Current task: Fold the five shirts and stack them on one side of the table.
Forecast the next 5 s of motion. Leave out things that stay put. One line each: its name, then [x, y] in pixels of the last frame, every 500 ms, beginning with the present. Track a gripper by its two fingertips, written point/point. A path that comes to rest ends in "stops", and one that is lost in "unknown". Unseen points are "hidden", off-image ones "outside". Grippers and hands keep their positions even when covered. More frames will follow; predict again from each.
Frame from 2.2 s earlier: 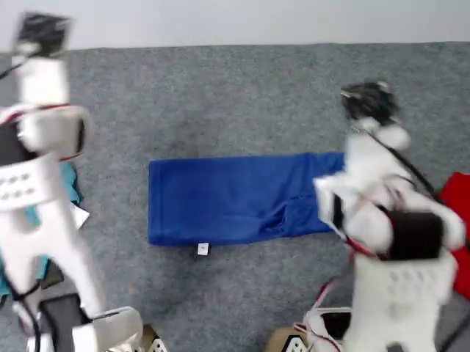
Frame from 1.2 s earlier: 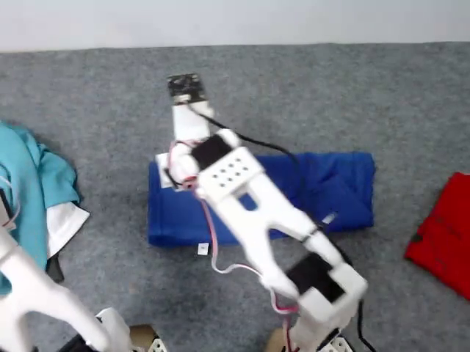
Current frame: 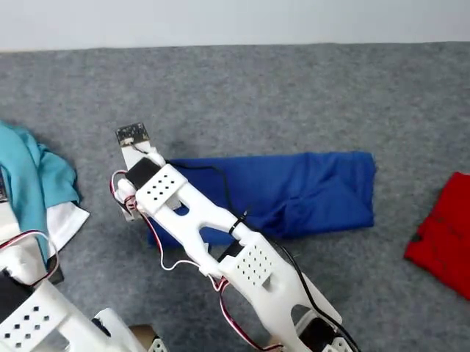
blue shirt: [260, 197] [258, 197] [254, 197] [256, 197] [267, 196] [285, 195] [302, 194] [310, 193] [310, 197] stops
left gripper: [22, 268]/[35, 265] [22, 268]/[35, 265] [22, 268]/[35, 265] [22, 268]/[35, 265] [25, 265]/[38, 262] [30, 259]/[44, 258] [34, 254]/[49, 253] stops
right gripper: [144, 216]/[172, 205] [151, 209]/[170, 204] [156, 207]/[163, 205] [161, 195]/[168, 193] [197, 187]/[204, 185] [250, 187]/[258, 185] [304, 186]/[312, 185] [330, 180]/[338, 179] [342, 174]/[365, 173] [326, 190]/[354, 186] [320, 195]/[343, 188]

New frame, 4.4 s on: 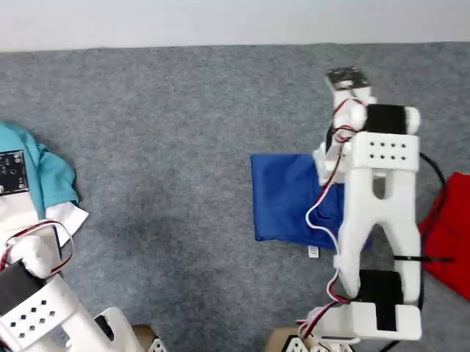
right gripper: [330, 188]/[358, 184] [310, 199]/[334, 192] [361, 177]/[380, 172] [312, 184]/[338, 175] [355, 207]/[375, 197] [352, 204]/[375, 194] [357, 208]/[379, 199] [353, 186]/[377, 180] [350, 177]/[374, 171] [349, 174]/[374, 169] [345, 176]/[377, 176]

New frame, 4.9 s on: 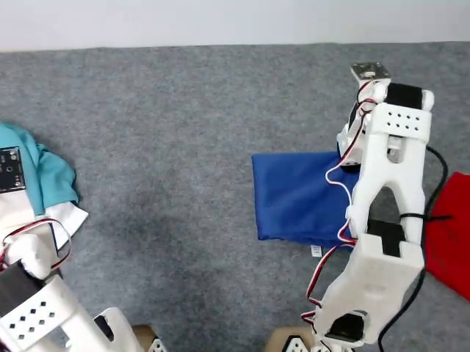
blue shirt: [314, 199] [314, 199] [322, 194] [331, 189] [339, 185] [350, 175] [357, 169] [357, 169] [356, 168] stops
right gripper: [348, 171]/[376, 168] [331, 198]/[382, 206] [344, 195]/[381, 198] [357, 192]/[380, 190] [369, 188]/[379, 182] [375, 179]/[393, 170] [374, 170]/[398, 168] [361, 172]/[395, 193] [354, 181]/[388, 207] [356, 179]/[373, 190] [369, 179]/[377, 182]

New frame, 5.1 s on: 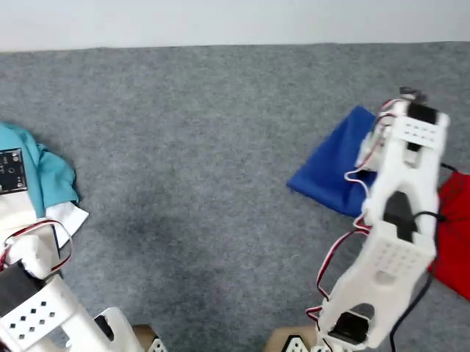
blue shirt: [355, 167] [413, 193] [451, 215] [456, 226] [460, 234] stops
right gripper: [373, 180]/[381, 183] [438, 199]/[444, 204] [469, 224]/[469, 230] outside outside outside [461, 228]/[467, 245] [443, 225]/[455, 241] [450, 209]/[462, 222] [457, 192]/[469, 203] [453, 191]/[466, 202]

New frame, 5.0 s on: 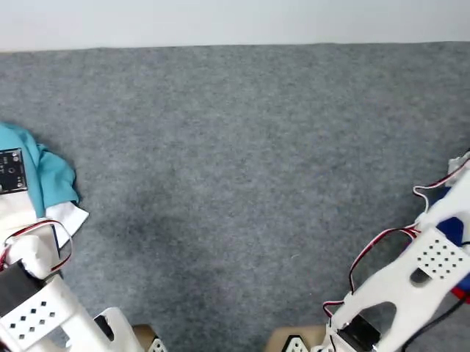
teal printed shirt: [22, 204] [22, 204] [22, 204] [22, 204] [22, 204] [22, 203] [29, 200] [61, 209] [99, 220] [129, 230] [129, 229]
left gripper: [35, 252]/[50, 251] [35, 252]/[50, 251] [21, 251]/[35, 249] [0, 246]/[12, 243] [0, 248]/[9, 245] [2, 231]/[9, 228] [50, 208]/[59, 208] [79, 203]/[95, 206] [100, 203]/[123, 208] [120, 202]/[143, 208] [135, 192]/[141, 195]
right gripper: [453, 191]/[466, 202] [444, 153]/[460, 161] [422, 178]/[441, 184] [401, 211]/[419, 215] [396, 219]/[414, 222] [395, 220]/[413, 224] [395, 219]/[413, 223] [393, 227]/[410, 230] [389, 238]/[406, 239] [387, 246]/[402, 246] [387, 246]/[402, 246]

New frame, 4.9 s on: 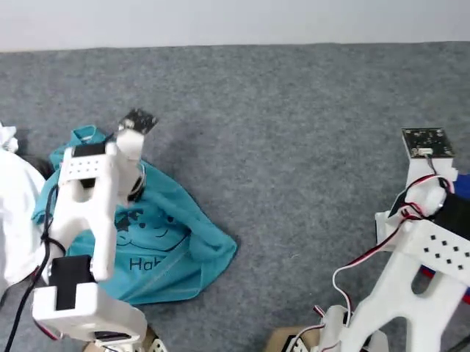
teal printed shirt: [128, 230] [134, 227] [138, 225] [138, 224] [138, 223] [138, 221] [138, 219] [138, 215] stops
left gripper: [129, 196]/[135, 199] [156, 179]/[162, 182] [167, 173]/[175, 177] [153, 184]/[165, 191] [142, 188]/[156, 197] [141, 167]/[149, 172] [145, 148]/[152, 151] [136, 134]/[150, 138] [129, 133]/[148, 138] [130, 138]/[151, 144] [134, 138]/[151, 142]

